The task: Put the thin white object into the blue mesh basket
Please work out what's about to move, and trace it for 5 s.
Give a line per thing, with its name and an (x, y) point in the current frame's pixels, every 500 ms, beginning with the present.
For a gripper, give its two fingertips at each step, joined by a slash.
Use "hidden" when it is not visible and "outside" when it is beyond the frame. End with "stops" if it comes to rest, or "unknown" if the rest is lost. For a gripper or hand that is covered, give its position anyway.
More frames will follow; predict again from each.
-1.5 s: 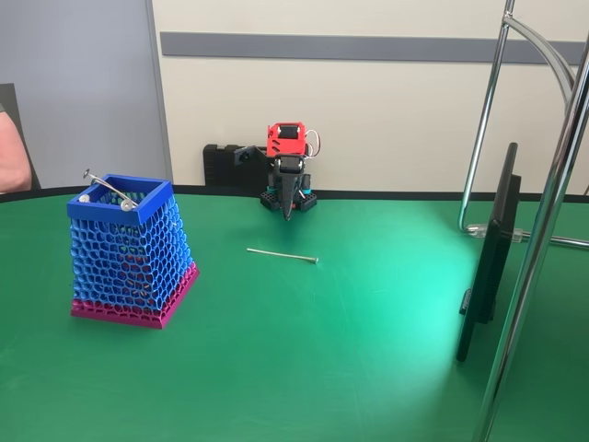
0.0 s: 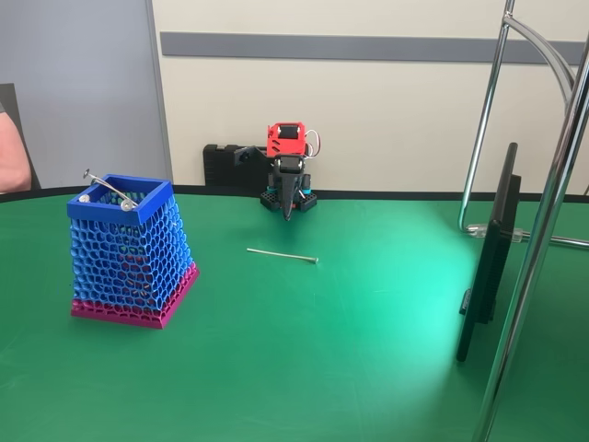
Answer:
thin white pin with flat head: (283, 255) (283, 255) (283, 255) (283, 255) (283, 255) (283, 255) (283, 255) (283, 255) (278, 249) (273, 243) (265, 232)
gripper: (287, 221)/(287, 221) (286, 219)/(286, 219) (288, 218)/(288, 218) (296, 218)/(295, 218) (306, 230)/(304, 233) (307, 246)/(304, 250) (307, 254)/(304, 259) (314, 259)/(311, 264) (313, 260)/(313, 261) (312, 259)/(312, 259) (303, 232)/(303, 232)

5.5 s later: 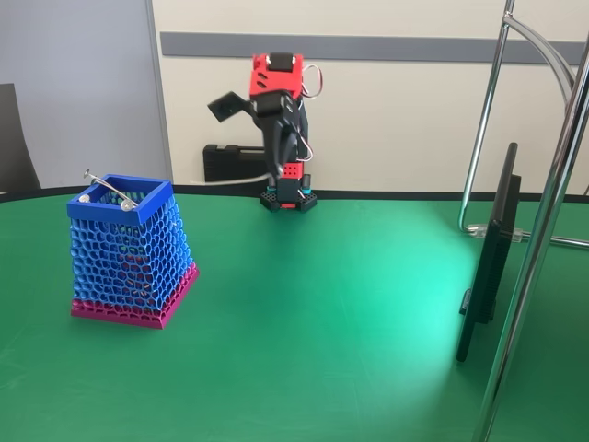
thin white pin with flat head: (236, 180) (179, 159) (146, 170) (117, 170) (109, 164) hidden hidden hidden hidden hidden hidden
gripper: (275, 180)/(274, 179) (201, 150)/(200, 149) (157, 153)/(155, 152) (115, 149)/(96, 134) (104, 135)/(83, 115) (111, 136)/(94, 112) (164, 143)/(148, 115) (228, 170)/(221, 145) (268, 192)/(268, 192) (286, 213)/(286, 213) (285, 220)/(285, 220)

